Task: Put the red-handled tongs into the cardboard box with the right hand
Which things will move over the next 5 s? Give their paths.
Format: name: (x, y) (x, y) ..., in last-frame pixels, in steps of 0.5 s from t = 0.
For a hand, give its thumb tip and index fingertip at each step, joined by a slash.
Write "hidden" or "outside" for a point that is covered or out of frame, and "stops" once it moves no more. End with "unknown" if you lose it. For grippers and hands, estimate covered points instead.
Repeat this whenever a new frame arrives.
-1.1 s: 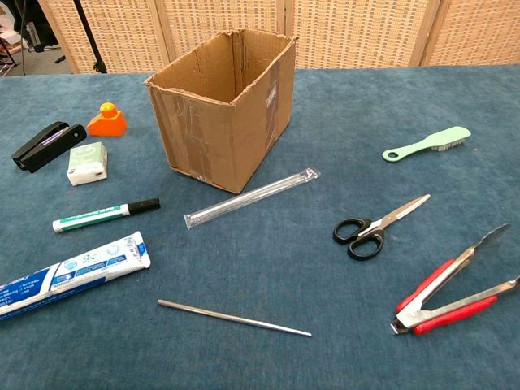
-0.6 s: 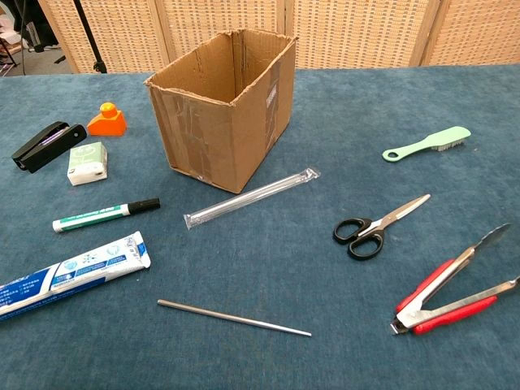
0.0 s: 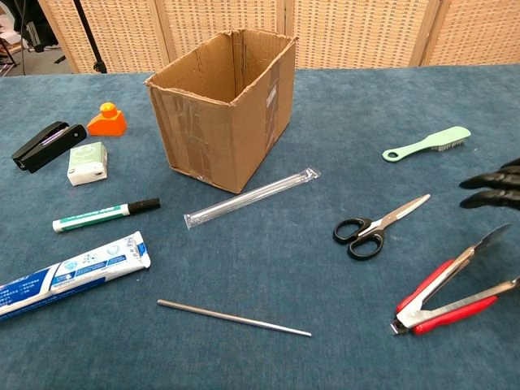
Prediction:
red-handled metal tongs: (455, 288) (455, 288) (459, 273) (471, 202) (492, 44) hidden (283, 5) (270, 31) (252, 90) (242, 101) (240, 99)
right robot hand: (518, 256)/(460, 204) (518, 279)/(432, 238) (511, 270)/(443, 238) (500, 244)/(469, 210) outside outside outside outside outside outside outside

